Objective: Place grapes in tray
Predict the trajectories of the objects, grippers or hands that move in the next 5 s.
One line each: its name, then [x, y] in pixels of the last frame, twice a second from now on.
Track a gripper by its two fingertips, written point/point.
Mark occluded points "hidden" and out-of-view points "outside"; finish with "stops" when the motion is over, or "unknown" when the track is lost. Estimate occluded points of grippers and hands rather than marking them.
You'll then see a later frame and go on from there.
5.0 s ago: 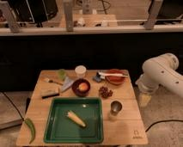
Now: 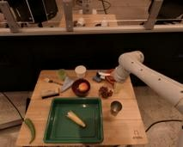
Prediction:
bunch of dark red grapes: [106, 92] [106, 92] [106, 92] [107, 91] [107, 91] [107, 91] [107, 90] [108, 90] stops
robot's right gripper: [114, 93]/[110, 76] [112, 93]/[108, 77] [112, 95]/[107, 79] [110, 96]/[105, 80] [109, 97]/[105, 82] [109, 98]/[104, 83] [108, 97]/[104, 84] [107, 94]/[105, 87] [108, 87]/[108, 85] [108, 90]/[106, 84] [108, 88]/[106, 81]

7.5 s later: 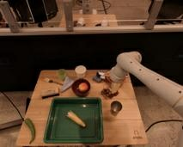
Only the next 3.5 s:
bunch of dark red grapes: [110, 93] [109, 93] [109, 93] [108, 93] [108, 93] [108, 94] [110, 89] [112, 85]
robot's right gripper: [111, 93]/[104, 77] [111, 95]/[104, 79] [110, 97]/[103, 82] [111, 100]/[104, 85] [110, 98]/[106, 88] [109, 94]/[109, 92] [111, 89]/[111, 87] [113, 85]/[112, 84]

